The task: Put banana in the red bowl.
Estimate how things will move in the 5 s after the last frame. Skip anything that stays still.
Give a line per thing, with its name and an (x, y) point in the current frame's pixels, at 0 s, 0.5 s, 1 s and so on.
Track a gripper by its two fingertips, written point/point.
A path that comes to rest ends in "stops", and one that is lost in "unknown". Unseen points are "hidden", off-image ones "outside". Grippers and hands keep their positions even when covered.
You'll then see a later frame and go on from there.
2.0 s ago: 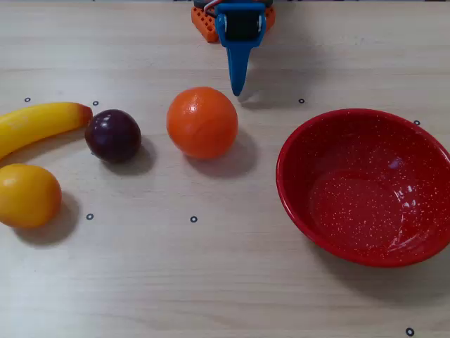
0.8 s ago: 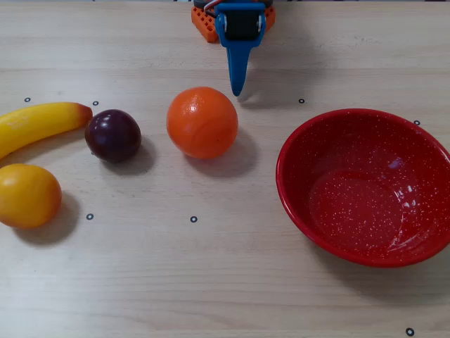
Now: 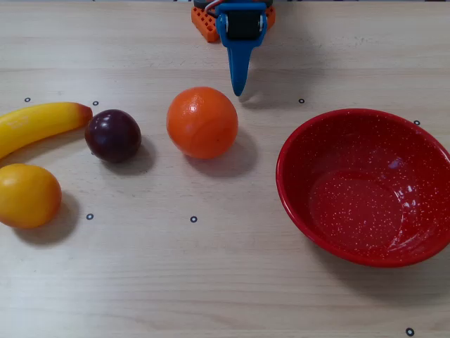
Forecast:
blue robot gripper: (238, 93)/(238, 95) (237, 91)/(237, 93) (231, 76)/(233, 78) (210, 48)/(213, 50) (155, 56)/(156, 58) (86, 60)/(86, 62) (36, 70)/(35, 74) (21, 85)/(23, 99) (4, 90)/(11, 122) (6, 102)/(17, 141) (15, 113)/(32, 154)

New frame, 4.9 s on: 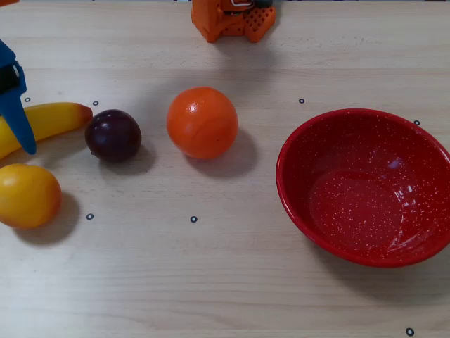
yellow banana: (23, 132) (22, 130) (20, 129) (19, 128) (22, 122) (23, 96) (38, 58) (89, 50) (143, 84) (247, 126) (353, 170)
blue robot gripper: (15, 112)/(32, 154) (14, 115)/(29, 155) (13, 118)/(26, 156) (12, 120)/(24, 157) (17, 113)/(29, 150) (23, 88)/(35, 123) (41, 51)/(54, 83) (89, 37)/(113, 68) (135, 60)/(176, 95) (221, 94)/(274, 121) (311, 138)/(371, 150)

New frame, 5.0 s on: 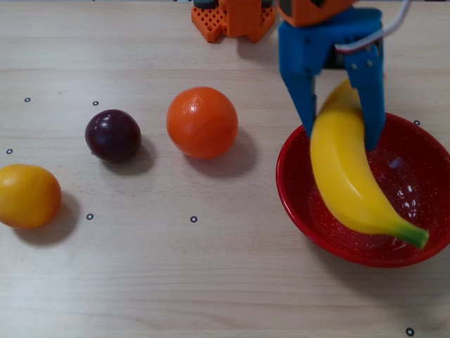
yellow banana: (353, 170) (383, 182) (375, 173) (377, 172) (381, 164) (373, 171) (367, 169) (367, 168) stops
blue robot gripper: (311, 138)/(371, 150) (344, 151)/(399, 158) (338, 149)/(390, 156) (339, 153)/(394, 157) (340, 156)/(406, 156) (334, 170)/(399, 170) (330, 174)/(361, 175) (339, 149)/(356, 147) (323, 113)/(332, 110) (285, 75)/(291, 73) (240, 74)/(242, 75)

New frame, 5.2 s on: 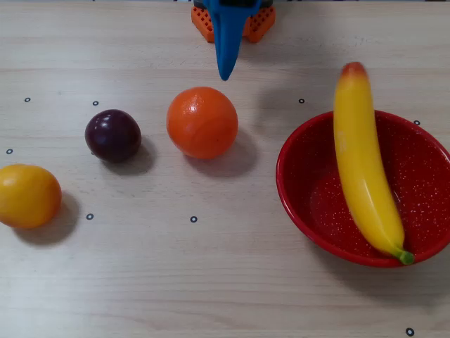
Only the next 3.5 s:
blue robot gripper: (224, 78)/(225, 80) (224, 92)/(224, 95) (224, 94)/(224, 96) (225, 93)/(225, 96) (230, 93)/(230, 96) stops

